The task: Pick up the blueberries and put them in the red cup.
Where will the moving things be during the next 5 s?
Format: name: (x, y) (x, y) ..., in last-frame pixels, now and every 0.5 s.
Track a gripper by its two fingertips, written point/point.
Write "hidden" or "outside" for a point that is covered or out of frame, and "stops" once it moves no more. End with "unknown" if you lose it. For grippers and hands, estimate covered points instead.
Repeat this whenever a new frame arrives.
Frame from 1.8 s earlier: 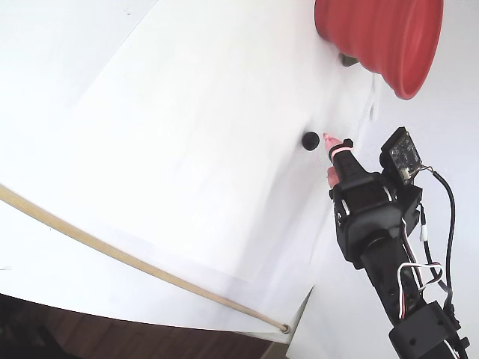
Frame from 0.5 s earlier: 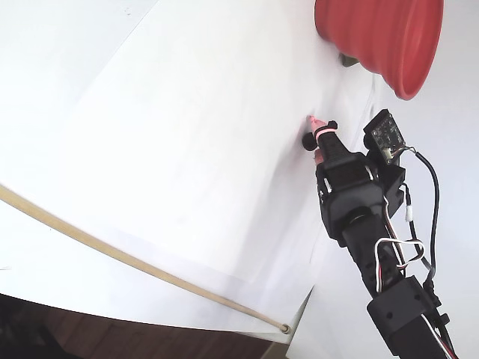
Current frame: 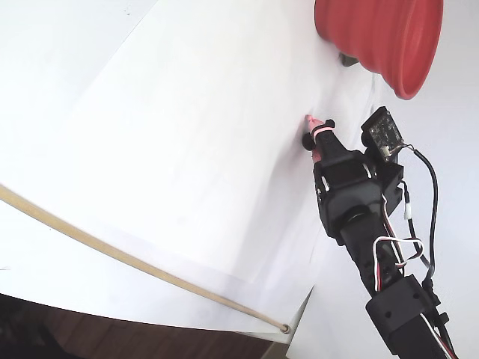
dark blueberry: (311, 141) (311, 141) (311, 141) (311, 139) (311, 137) (326, 134) (345, 130) (363, 127) (374, 131) (389, 127) (405, 123)
black gripper with pink fingertips: (308, 117)/(314, 150) (305, 120)/(310, 152) (305, 122)/(310, 153) (305, 121)/(311, 148) (303, 117)/(311, 143) (318, 114)/(326, 140) (338, 109)/(345, 137) (355, 106)/(363, 135) (366, 108)/(374, 140) (383, 104)/(390, 137) (399, 100)/(405, 134)

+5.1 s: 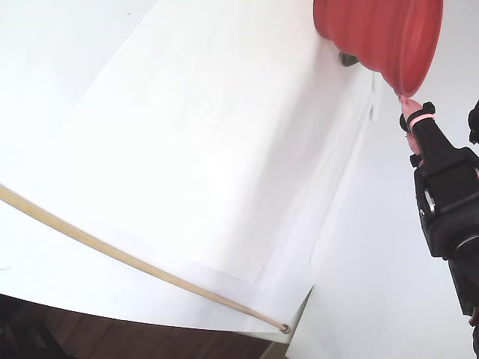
dark blueberry: (408, 123) (414, 104) (420, 85) (425, 70) hidden hidden hidden hidden hidden hidden hidden
black gripper with pink fingertips: (403, 99)/(409, 133) (413, 83)/(419, 117) (424, 66)/(429, 100) (432, 53)/(437, 87) (434, 53)/(439, 88) (442, 61)/(447, 97) (450, 80)/(452, 115) (450, 102)/(448, 138) (454, 129)/(446, 164) (439, 138)/(431, 174) (454, 140)/(444, 176)

